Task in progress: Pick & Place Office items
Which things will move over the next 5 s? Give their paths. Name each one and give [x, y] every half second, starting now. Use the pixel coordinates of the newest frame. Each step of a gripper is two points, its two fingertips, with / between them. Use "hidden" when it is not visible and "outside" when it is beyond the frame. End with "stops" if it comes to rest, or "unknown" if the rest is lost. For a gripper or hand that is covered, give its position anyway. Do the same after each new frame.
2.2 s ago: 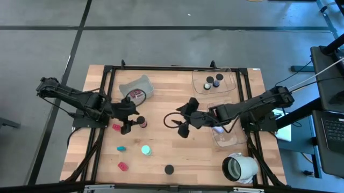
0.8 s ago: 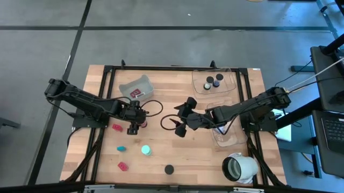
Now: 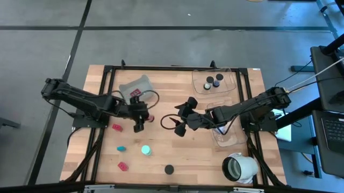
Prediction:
pink hourglass with black caps: [147, 116] [150, 110] [151, 112] [155, 117] [155, 117] [155, 117] [155, 117] [155, 117] hidden hidden hidden
robot's left gripper: [148, 111]/[149, 118] [147, 102]/[149, 110] [145, 107]/[147, 116] [149, 112]/[150, 122] [149, 112]/[150, 122] [149, 112]/[150, 122] [149, 112]/[150, 122] [149, 112]/[150, 123] [143, 101]/[145, 114] [136, 93]/[140, 105] [137, 95]/[141, 107]
robot's right gripper: [170, 117]/[175, 107] [168, 112]/[173, 101] [161, 122]/[163, 109] [159, 120]/[160, 107] [158, 121]/[160, 109] [158, 122]/[159, 110] [158, 123]/[159, 110] [158, 121]/[159, 111] [158, 117]/[160, 108] [178, 98]/[182, 91] [204, 86]/[210, 82]

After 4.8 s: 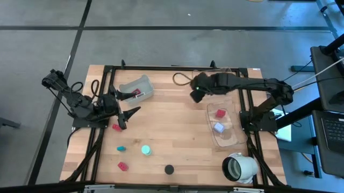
robot's left gripper: [137, 95]/[141, 107] [137, 95]/[141, 107] [137, 96]/[141, 108] [137, 97]/[141, 109] [137, 98]/[141, 109] [137, 98]/[141, 110] [137, 97]/[141, 109] [137, 96]/[141, 108] [137, 96]/[141, 108] [138, 98]/[141, 110] [140, 106]/[142, 118]
robot's right gripper: [199, 90]/[205, 85] [205, 88]/[211, 85] [212, 91]/[218, 87] [221, 88]/[227, 84] [220, 88]/[226, 84] [219, 90]/[225, 87] [222, 93]/[228, 90] [219, 91]/[228, 86] [210, 81]/[219, 75] [187, 113]/[193, 103] [171, 155]/[173, 141]

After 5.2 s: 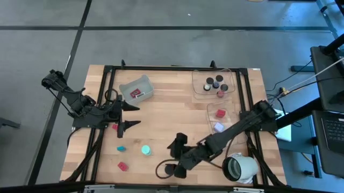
robot's right gripper: [166, 163]/[167, 148] [168, 175]/[167, 158] [167, 177]/[165, 161] [167, 178]/[167, 163] [167, 179]/[168, 165] [167, 175]/[167, 167] [167, 144]/[170, 136] [190, 89]/[196, 83] [193, 79]/[200, 76] [195, 81]/[201, 78] [195, 82]/[201, 80]

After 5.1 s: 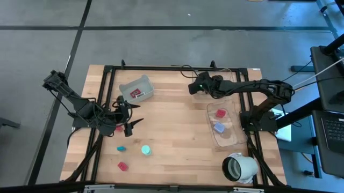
mint green hourglass: [146, 150] [146, 150] [146, 150] [146, 150] [146, 150] [146, 150] [148, 149] [151, 145] [155, 141] [162, 135] [171, 129]
robot's left gripper: [141, 107]/[144, 118] [141, 107]/[144, 118] [141, 107]/[144, 119] [142, 111]/[144, 123] [143, 138]/[141, 150] [145, 145]/[142, 155] [150, 142]/[147, 153] [150, 144]/[148, 153] [154, 141]/[153, 148] [164, 127]/[165, 135] [169, 126]/[170, 135]
robot's right gripper: [195, 82]/[201, 80] [195, 82]/[201, 80] [193, 82]/[202, 78] [189, 87]/[196, 83] [185, 105]/[191, 98] [186, 107]/[191, 99] [186, 106]/[191, 99] [186, 106]/[191, 99] [185, 106]/[191, 99] [180, 110]/[182, 103] [186, 117]/[181, 110]

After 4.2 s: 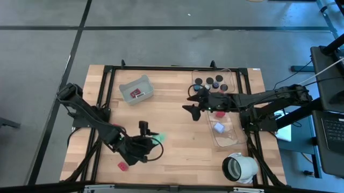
mint green hourglass: [156, 139] [165, 133] [174, 126] [182, 122] [182, 126] [182, 123] [187, 116] [187, 115] [187, 115] [183, 108] [183, 93]
robot's left gripper: [159, 134]/[159, 142] [166, 126]/[167, 135] [170, 124]/[172, 134] [177, 117]/[179, 126] [176, 123]/[177, 132] [176, 122]/[177, 131] [181, 112]/[182, 121] [180, 111]/[182, 121] [180, 111]/[182, 121] [175, 106]/[178, 117] [154, 86]/[163, 96]
robot's right gripper: [182, 106]/[187, 99] [180, 115]/[180, 107] [188, 117]/[182, 109] [198, 117]/[188, 107] [198, 114]/[188, 104] [199, 118]/[189, 108] [199, 119]/[188, 110] [198, 118]/[189, 110] [196, 117]/[189, 110] [192, 113]/[187, 106] [182, 95]/[182, 90]

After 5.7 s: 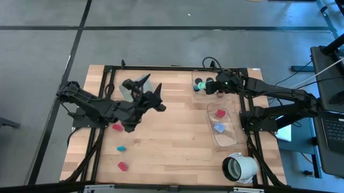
mint green hourglass: [205, 86] [211, 87] hidden hidden hidden hidden [211, 91] stops
robot's left gripper: [150, 74]/[160, 83] [150, 69]/[160, 76] [163, 79]/[169, 89] [163, 90]/[166, 101] [162, 91]/[165, 102] [161, 90]/[165, 101] [155, 87]/[158, 98] [133, 121]/[133, 132] [118, 129]/[116, 139] [117, 121]/[114, 129] [119, 123]/[117, 130]
robot's right gripper: [206, 85]/[211, 84] [211, 87]/[217, 86] [210, 91]/[216, 89] [210, 91]/[217, 89] [210, 91]/[216, 90] [209, 91]/[216, 89] [204, 84]/[211, 82] [193, 85]/[198, 81] [191, 89]/[196, 85] [191, 89]/[196, 85] [191, 86]/[197, 83]

